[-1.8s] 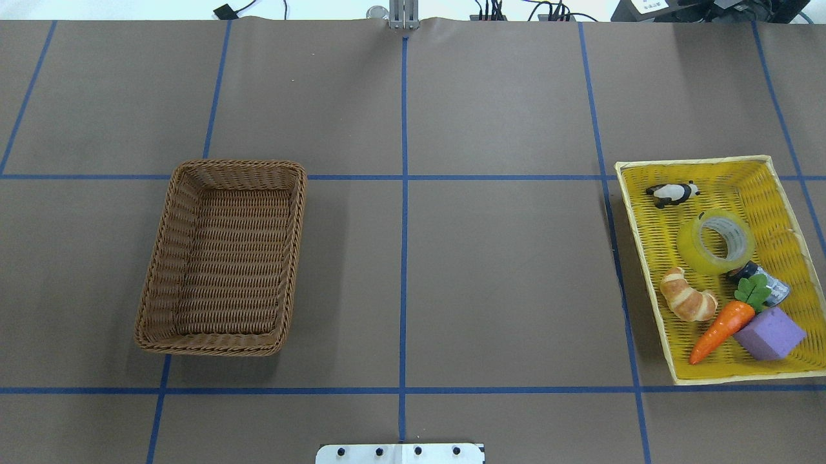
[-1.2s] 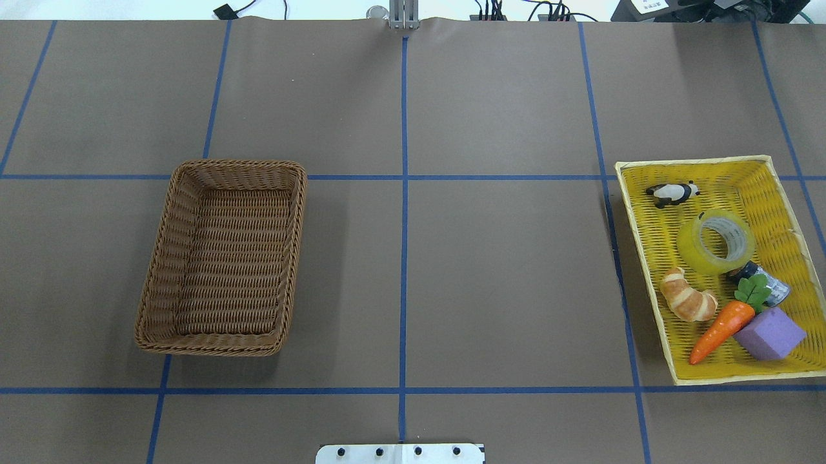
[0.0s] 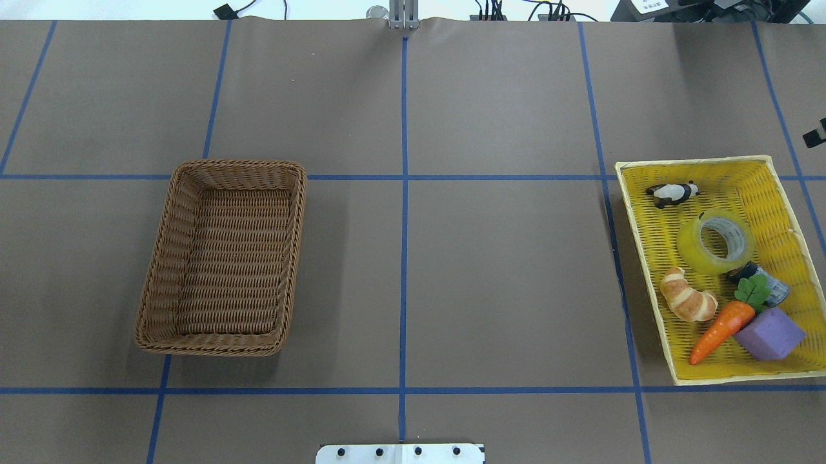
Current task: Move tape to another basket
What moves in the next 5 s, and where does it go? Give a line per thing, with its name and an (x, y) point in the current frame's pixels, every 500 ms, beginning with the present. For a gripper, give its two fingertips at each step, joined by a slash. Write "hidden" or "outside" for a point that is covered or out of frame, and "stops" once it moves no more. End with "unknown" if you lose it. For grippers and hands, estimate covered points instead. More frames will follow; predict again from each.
yellow tape roll: (716, 241) (716, 241) (716, 241) (716, 241) (716, 241) (712, 244) (696, 222) (655, 169) (541, 155) (432, 176) (374, 220)
robot's left gripper: outside outside outside outside outside outside outside outside outside/(30, 84) (119, 129)/(145, 99) (209, 148)/(233, 100)
robot's right gripper: (802, 145)/outside (745, 191)/(782, 177) (727, 229)/(764, 211) (725, 243)/(758, 223) (724, 244)/(756, 225) (723, 240)/(735, 233) (719, 223)/(726, 220) (670, 164)/(677, 163) (565, 149)/(574, 150) (451, 190)/(459, 195) (390, 232)/(397, 238)

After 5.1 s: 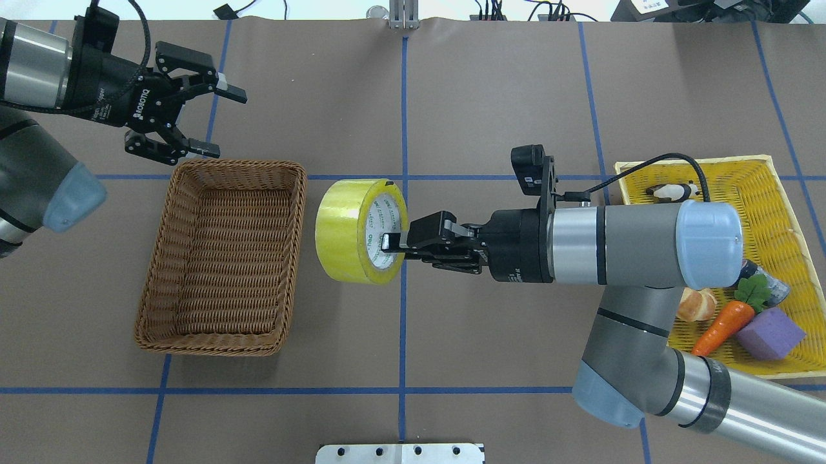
yellow tape roll: (361, 231) (352, 253) (348, 259) (345, 254) (343, 243) (342, 246) (341, 251) (340, 256) (338, 258) (339, 260) (332, 265)
robot's left gripper: (221, 150)/(245, 100) (262, 155)/(273, 95) (259, 159)/(255, 96) (280, 192)/(274, 128) (284, 209)/(277, 142) (303, 228)/(295, 159) (324, 246)/(318, 181) (337, 248)/(334, 194) (341, 242)/(338, 201) (341, 238)/(339, 208) (338, 235)/(337, 216)
robot's right gripper: (383, 242)/(391, 248) (374, 262)/(381, 267) (369, 270)/(376, 274) (366, 265)/(372, 270) (363, 254)/(369, 259) (362, 257)/(369, 262) (361, 264)/(367, 269) (360, 266)/(366, 271) (359, 268)/(366, 273) (360, 267)/(367, 273) (359, 267)/(379, 284)

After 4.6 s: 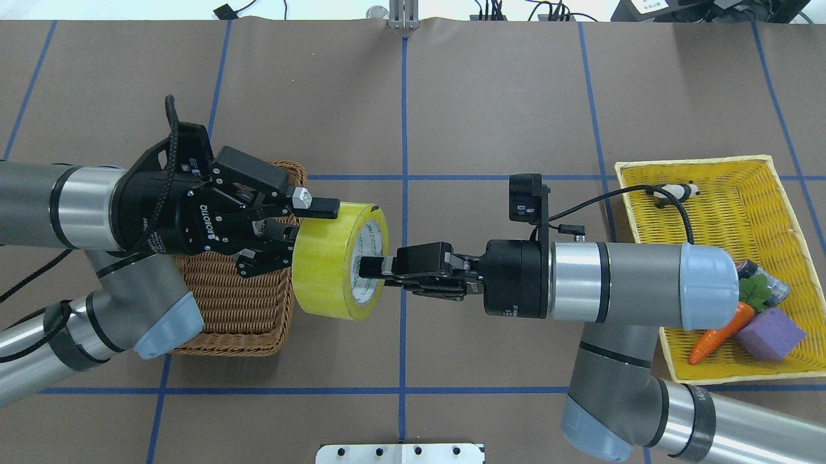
yellow tape roll: (339, 260) (331, 266) (322, 272) (299, 234) (266, 187) (192, 165) (197, 188) (211, 231) (221, 241) (231, 251) (241, 260)
robot's left gripper: (341, 238)/(339, 208) (338, 234)/(337, 218) (332, 241)/(331, 226) (297, 191)/(296, 176) (237, 150)/(240, 141) (204, 155)/(209, 150) (217, 185)/(226, 183) (233, 228)/(244, 228) (232, 246)/(260, 247) (164, 221)/(221, 237) (41, 152)/(99, 172)
robot's right gripper: (360, 267)/(367, 273) (360, 268)/(383, 288) (375, 260)/(397, 280) (459, 185)/(481, 201) (554, 101)/(591, 102) (637, 89)/(683, 78) (707, 110)/(755, 91) (736, 134)/(782, 118) (751, 144)/(796, 133) (764, 152)/(812, 142) (792, 142)/outside

